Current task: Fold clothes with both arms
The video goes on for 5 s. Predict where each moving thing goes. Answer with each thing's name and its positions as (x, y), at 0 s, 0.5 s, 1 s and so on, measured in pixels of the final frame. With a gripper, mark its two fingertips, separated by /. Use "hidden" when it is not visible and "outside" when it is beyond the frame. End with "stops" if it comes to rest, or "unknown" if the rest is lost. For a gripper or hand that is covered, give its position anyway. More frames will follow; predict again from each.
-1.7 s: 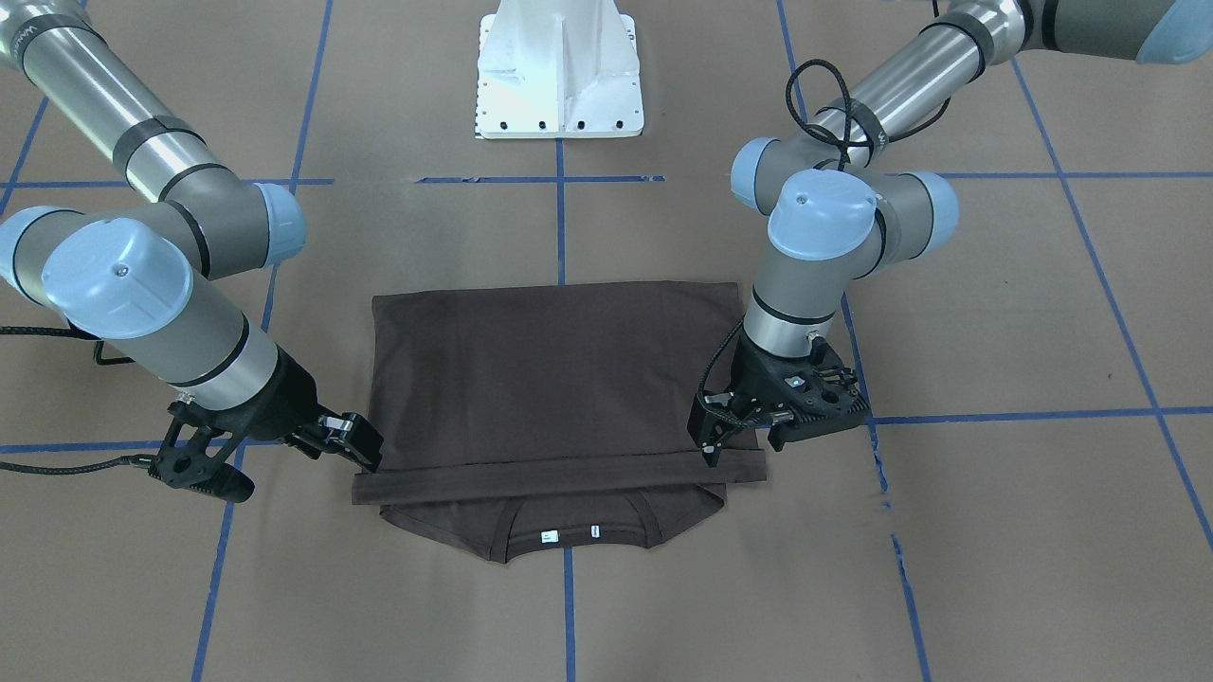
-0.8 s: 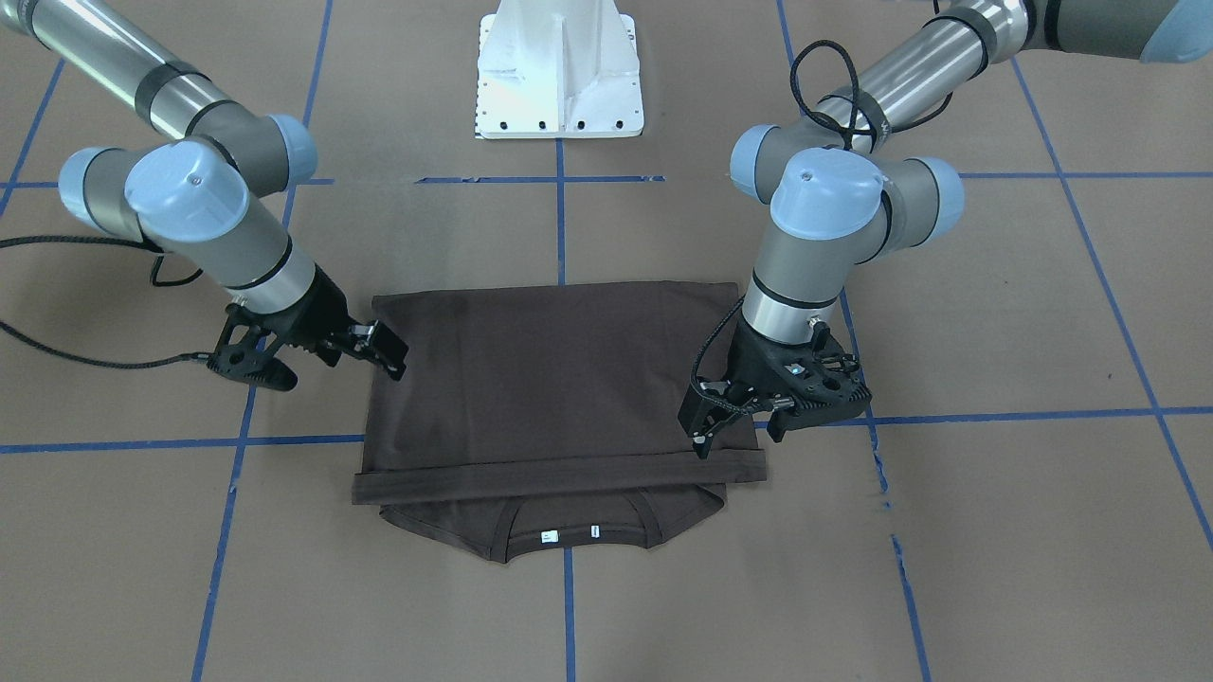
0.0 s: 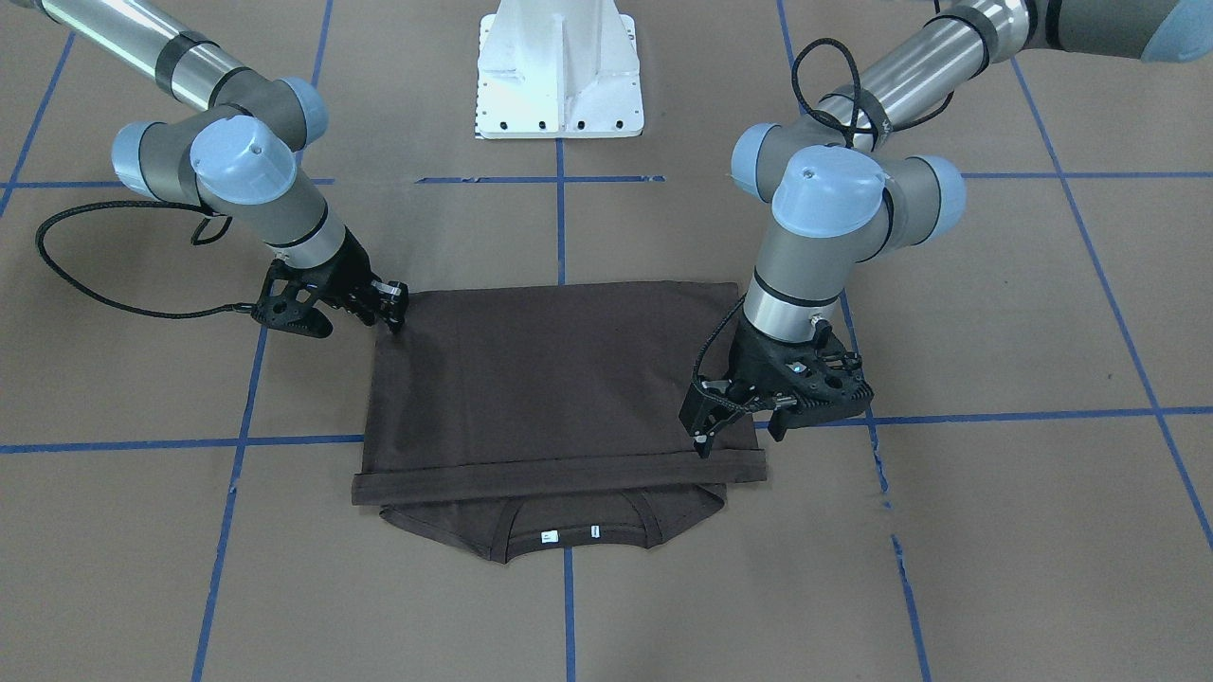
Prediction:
dark brown T-shirt: (557, 411) (536, 390) (508, 357) (466, 300) (440, 263) (440, 263) (440, 263) (452, 271) (474, 284) (496, 298) (517, 326)
robot's left gripper: (771, 439)/(702, 453) (770, 438)/(701, 452) (766, 437)/(696, 450) (754, 421)/(684, 433) (714, 341)/(653, 353) (667, 237)/(618, 258) (655, 214)/(610, 238) (651, 226)/(613, 247) (637, 247)/(630, 251) (668, 297)/(667, 297) (698, 415)/(697, 415)
robot's right gripper: (403, 326)/(368, 320) (381, 306)/(380, 306) (367, 225)/(366, 225) (370, 107)/(361, 107) (395, 130)/(349, 129) (396, 188)/(341, 187) (402, 210)/(348, 209) (402, 212)/(348, 210) (402, 212)/(348, 209) (399, 214)/(345, 211) (393, 215)/(338, 212)

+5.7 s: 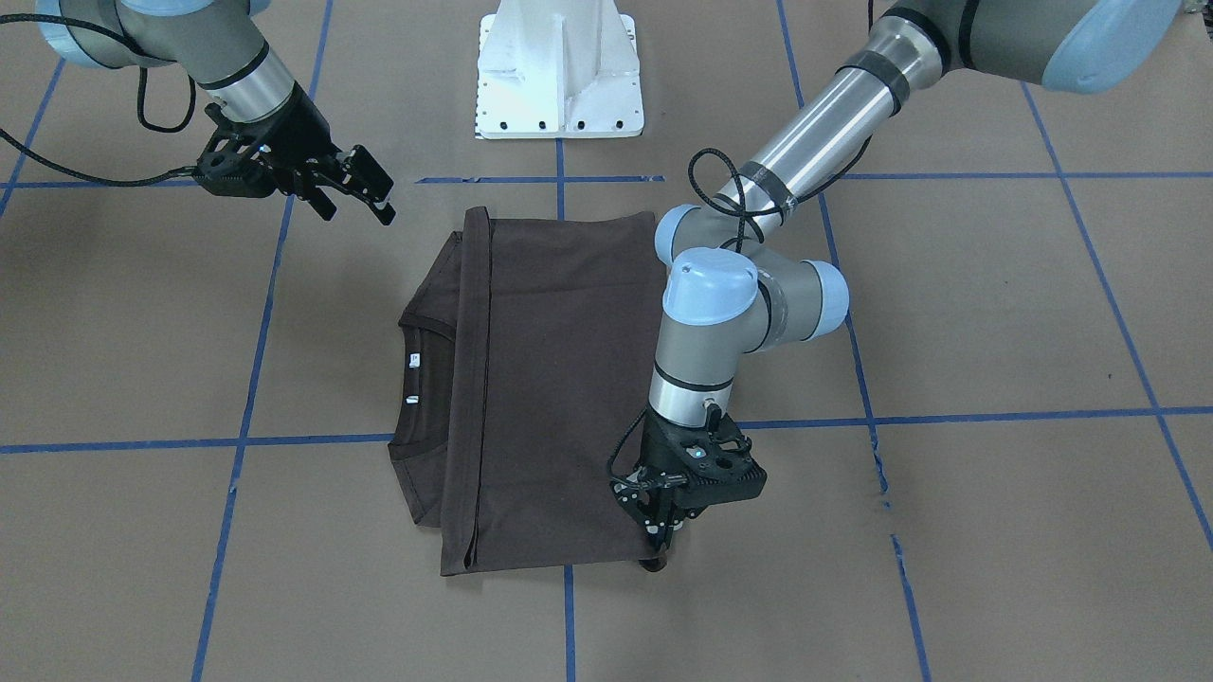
robot's left gripper: (658, 546)/(654, 546) (732, 537)/(679, 540) (769, 452)/(694, 450) (778, 371)/(700, 367) (773, 365)/(697, 361) stops
robot's right gripper: (389, 221)/(335, 217) (390, 231)/(335, 226) (443, 241)/(381, 235) (495, 238)/(432, 231) (501, 235)/(441, 226) (496, 235)/(437, 224) (487, 233)/(428, 220) (473, 236)/(414, 220) (450, 232)/(389, 213) (474, 225)/(411, 211) (490, 223)/(429, 213)

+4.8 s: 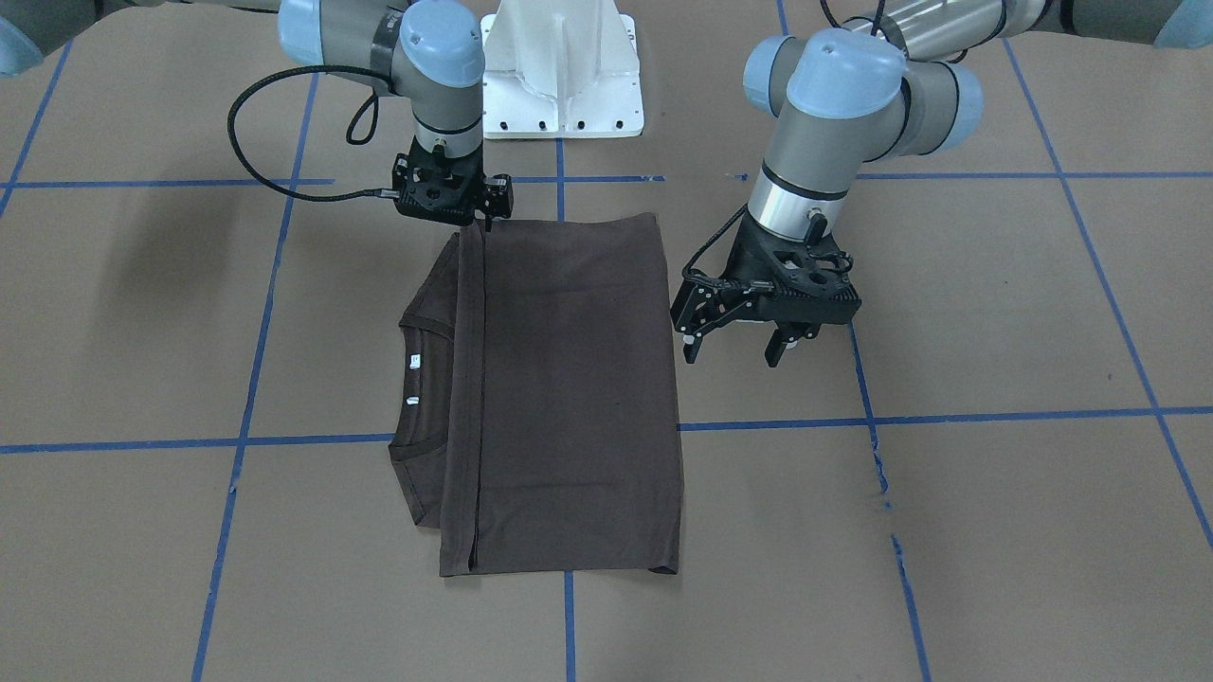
robot's left gripper: (766, 364)/(690, 359) (767, 365)/(691, 361) (767, 365)/(691, 361) (763, 369)/(688, 363) (759, 370)/(684, 364) (757, 369)/(683, 362) (755, 368)/(681, 361) (751, 364)/(677, 356) (747, 356)/(672, 345) stops
robot's right gripper: (486, 227)/(425, 215) (490, 223)/(429, 213) (486, 222)/(426, 211) (479, 225)/(419, 214) (460, 237)/(400, 223) (430, 238)/(370, 223) (419, 231)/(356, 216) (450, 292)/(382, 279) (474, 371)/(406, 359) (473, 379)/(406, 366) (465, 375)/(399, 362)

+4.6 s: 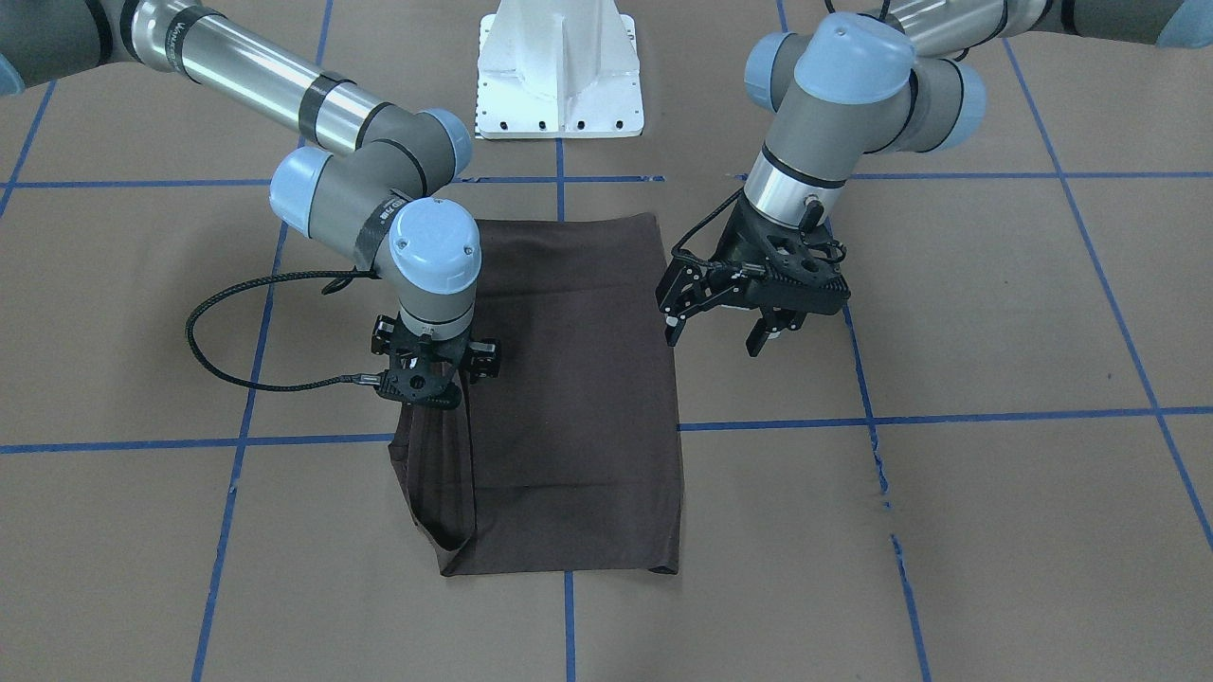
robot's left gripper: (747, 353)/(672, 342) (748, 354)/(673, 343) (747, 354)/(672, 343) (745, 348)/(669, 336) (736, 327)/(660, 313) (694, 275)/(633, 279) (662, 232)/(615, 252) (670, 216)/(626, 239) (664, 208)/(622, 231) (664, 213)/(623, 236) (661, 221)/(627, 240)
robot's right gripper: (470, 377)/(404, 364) (463, 375)/(397, 362) (448, 379)/(382, 364) (405, 387)/(337, 372) (410, 390)/(338, 382) (418, 319)/(346, 319) (442, 276)/(373, 274) (453, 268)/(384, 267) stops

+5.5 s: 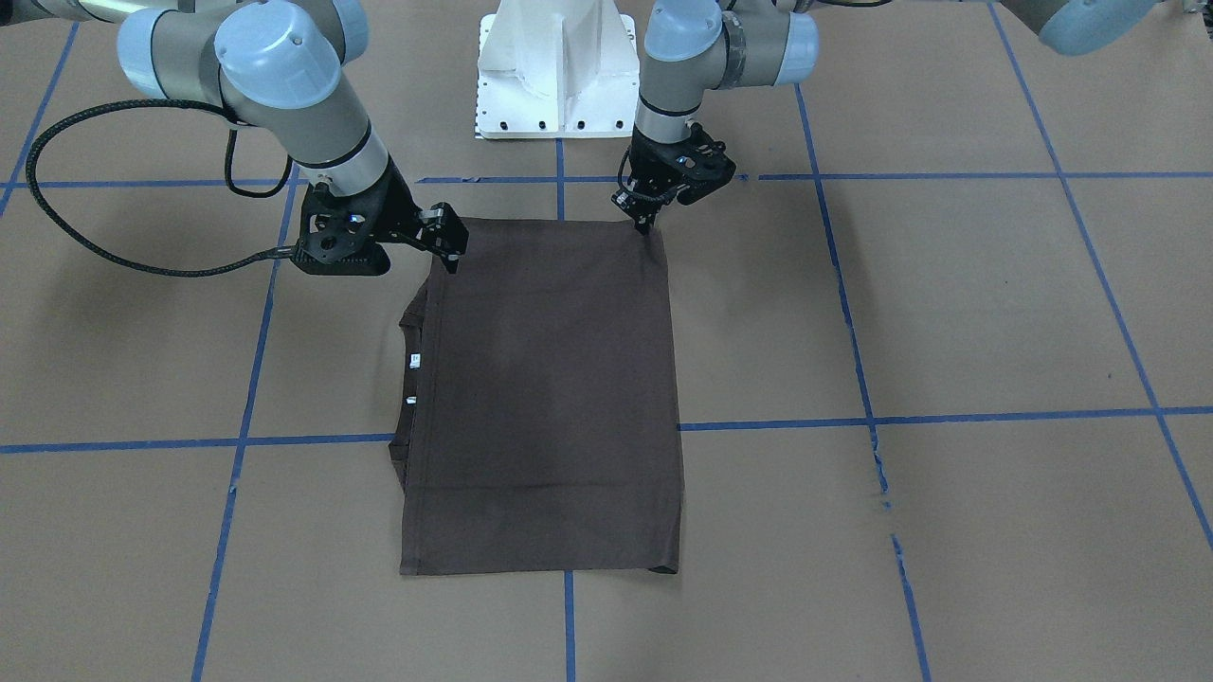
dark brown T-shirt: (542, 398) (542, 397) (542, 395) (542, 394) (542, 394) (542, 393) (542, 391) (541, 388) (539, 379) (537, 370) (547, 339)
robot's left gripper: (646, 231)/(640, 234) (639, 223)/(637, 223) (632, 214)/(631, 215) (631, 214)/(629, 215) (628, 213)/(626, 213) (627, 213)/(625, 213) (627, 212)/(625, 213) (625, 208)/(623, 209) (624, 207)/(622, 208) (623, 191)/(621, 191) (625, 109)/(623, 110)
robot's right gripper: (451, 268)/(382, 267) (455, 266)/(387, 263) (488, 252)/(429, 234) (491, 252)/(438, 230) (470, 261)/(419, 237) (471, 264)/(420, 239) (473, 263)/(424, 239) (459, 259)/(442, 251) (453, 254)/(450, 253) (461, 232)/(458, 231) (452, 181)/(449, 180)

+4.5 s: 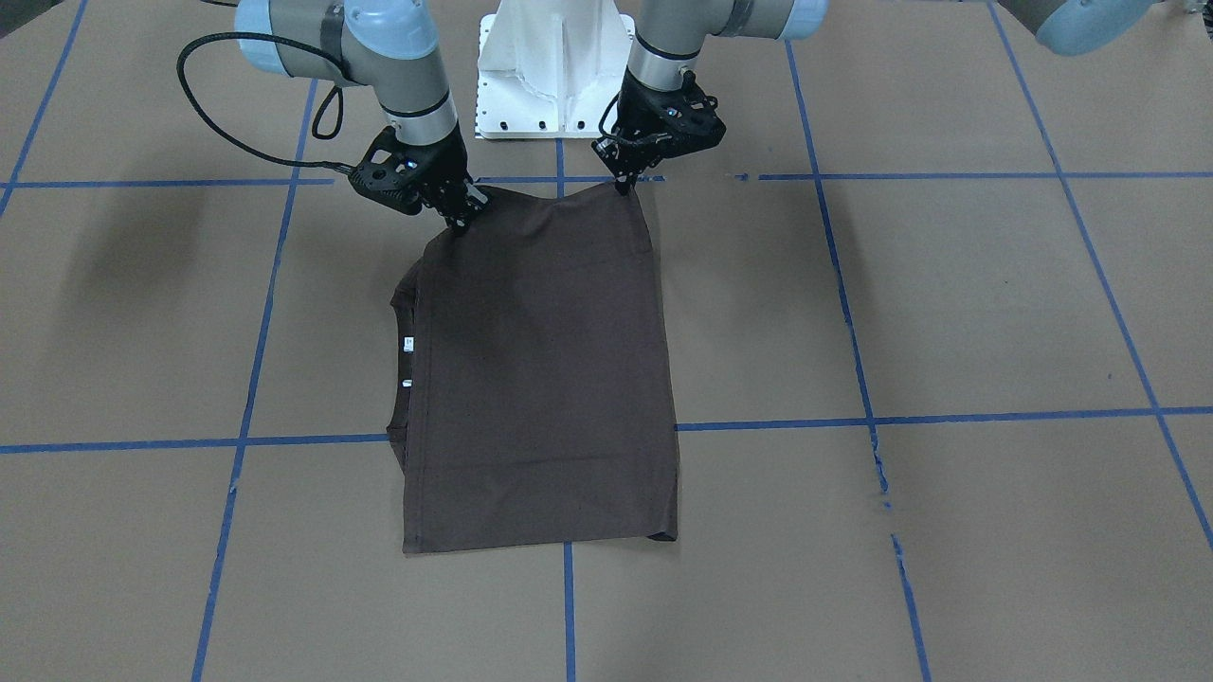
dark brown T-shirt: (536, 371) (547, 340) (557, 308) (564, 312) (567, 355) (567, 378) (563, 383) stops
robot's left gripper: (624, 193)/(622, 193) (624, 112)/(622, 112) (632, 101)/(630, 102) (647, 181)/(645, 182) (681, 348)/(678, 349) (779, 480)/(730, 497) (818, 465)/(751, 481) (1025, 437)/(947, 435) outside outside outside
robot's right gripper: (461, 233)/(458, 232) (453, 183)/(450, 182) (467, 179)/(464, 179) (471, 262)/(468, 261) (490, 367)/(487, 365) (477, 454)/(447, 438) (429, 486)/(366, 454) (155, 519)/(81, 501) outside outside outside

